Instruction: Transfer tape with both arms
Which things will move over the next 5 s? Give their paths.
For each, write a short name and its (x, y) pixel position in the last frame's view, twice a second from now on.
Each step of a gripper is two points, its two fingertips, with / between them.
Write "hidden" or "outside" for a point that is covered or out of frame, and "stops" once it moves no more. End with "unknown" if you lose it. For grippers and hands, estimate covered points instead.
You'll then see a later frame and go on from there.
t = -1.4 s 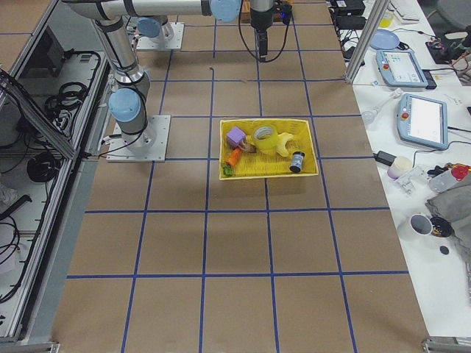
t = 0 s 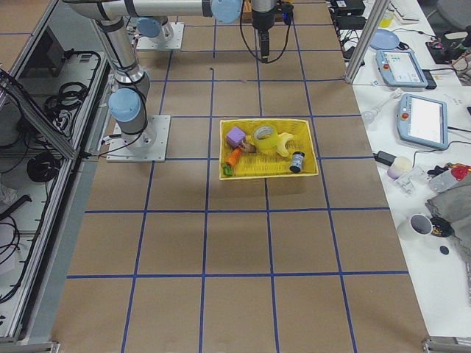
left gripper: (265, 63)/(265, 59) (265, 63)/(265, 59) (266, 64)/(266, 60) (266, 64)/(266, 60) (269, 71)/(268, 67) (279, 100)/(277, 95) (283, 120)/(278, 114) (281, 134)/(274, 128) (279, 144)/(270, 138) (277, 143)/(271, 139) (278, 138)/(274, 135)

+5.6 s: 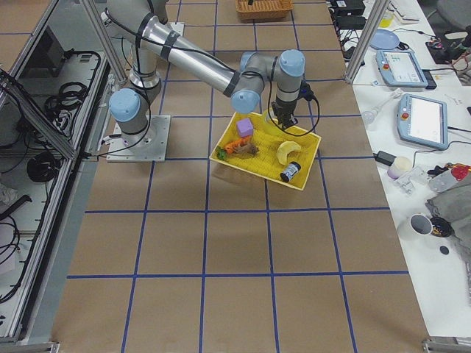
yellow tape roll: (273, 123) (285, 104) (293, 90) (294, 83) (292, 76) stops
left gripper: (284, 127)/(281, 124) (295, 109)/(292, 106) (302, 96)/(300, 93) (301, 88)/(299, 85) (297, 80)/(295, 77) (294, 80)/(292, 76) (292, 77)/(290, 72) (287, 74)/(285, 69) (276, 70)/(274, 66) (264, 67)/(264, 63) (258, 65)/(258, 61)

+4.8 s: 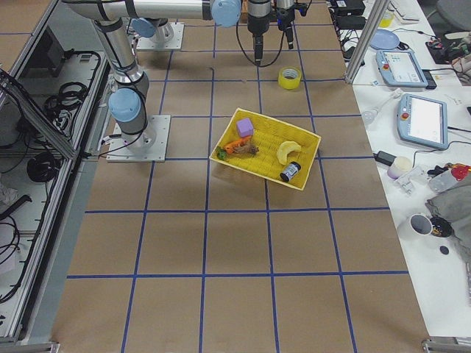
right gripper: (291, 49)/(290, 46) (293, 62)/(292, 59) (291, 66)/(290, 62) (289, 69)/(288, 66) (287, 72)/(286, 69) outside outside outside outside outside outside

